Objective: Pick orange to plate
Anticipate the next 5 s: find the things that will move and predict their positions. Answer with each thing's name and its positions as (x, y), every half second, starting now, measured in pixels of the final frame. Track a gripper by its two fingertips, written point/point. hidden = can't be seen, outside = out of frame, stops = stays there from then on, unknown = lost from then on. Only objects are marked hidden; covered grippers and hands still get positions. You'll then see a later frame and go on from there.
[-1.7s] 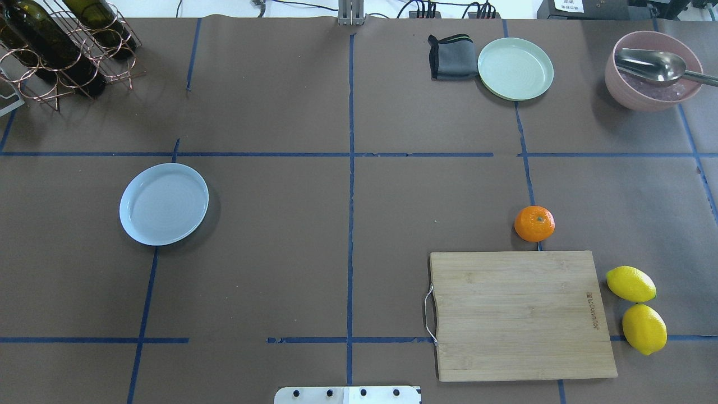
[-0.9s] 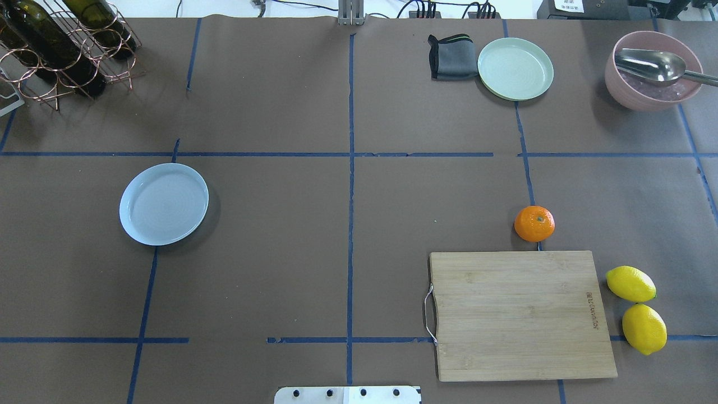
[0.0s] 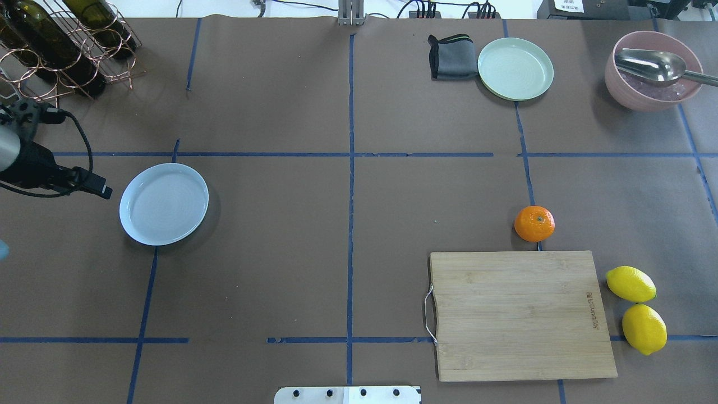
light blue plate: (164, 204) (164, 204) (172, 205) (182, 206) (238, 205) (329, 202) (351, 213) (354, 219) stops
robot's left gripper: (63, 186)/(101, 191) (93, 209)/(132, 210) (101, 211)/(133, 212) (124, 210)/(126, 210) (185, 185)/(186, 184) (287, 203)/(288, 203) (306, 220)/(307, 219) (304, 219)/(313, 217) (282, 196)/(316, 187) (273, 189)/(308, 180) (273, 189)/(307, 180)
robot's right gripper: outside outside outside outside outside outside outside (706, 160)/outside (617, 159)/(653, 157) (532, 198)/(572, 199) (512, 214)/(552, 215)

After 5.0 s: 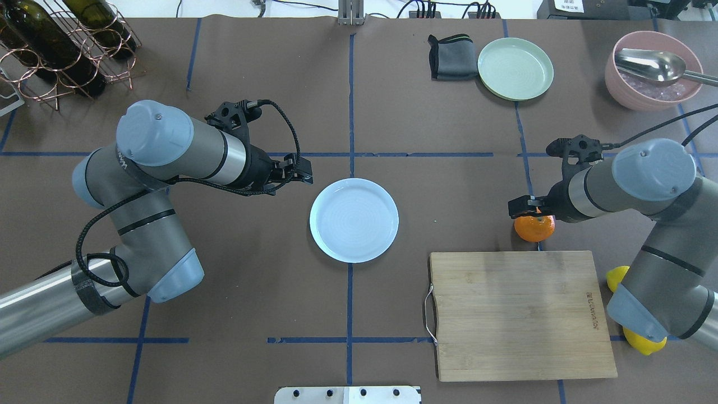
orange: (534, 223) (534, 223) (533, 223) (531, 223) (488, 217) (402, 222) (359, 224) (354, 219) stops
robot's left gripper: (273, 189)/(307, 180) (272, 189)/(306, 180) (271, 189)/(305, 180) (271, 189)/(305, 180) (269, 185)/(303, 176) (231, 178)/(265, 168) (199, 179)/(234, 170) stops
robot's right gripper: (512, 214)/(552, 215) (513, 217)/(553, 217) (512, 223)/(552, 222) (514, 225)/(547, 224) (477, 216)/(510, 216) (373, 222)/(406, 228) (338, 221)/(371, 228) (336, 215)/(369, 222) (335, 216)/(367, 223) (336, 218)/(368, 225) (334, 218)/(373, 226)

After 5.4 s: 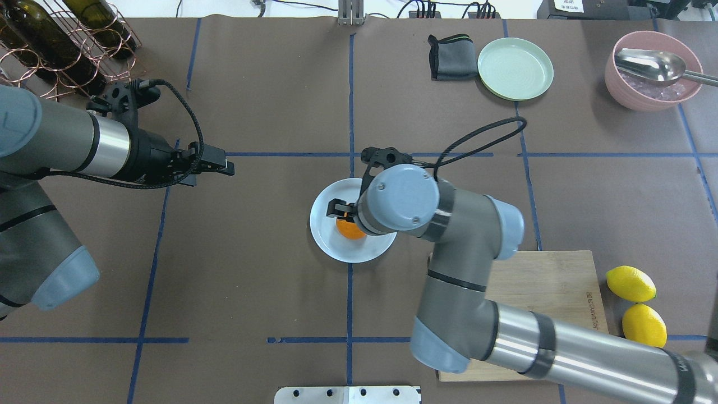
robot's left gripper: (195, 179)/(230, 171) (146, 174)/(182, 175) (8, 146)/(43, 163) outside outside outside outside outside outside outside outside
robot's right gripper: (342, 216)/(384, 225) (434, 189)/(479, 198) (586, 150)/(629, 152) (709, 144)/outside outside outside outside (715, 165)/outside stops

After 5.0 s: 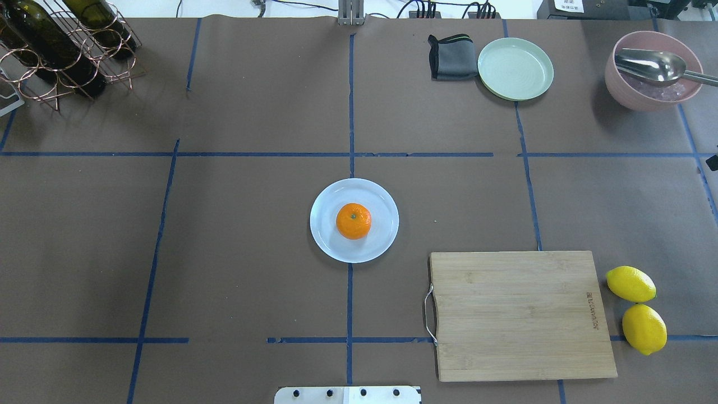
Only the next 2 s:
robot's right gripper: (712, 165)/outside outside outside outside outside

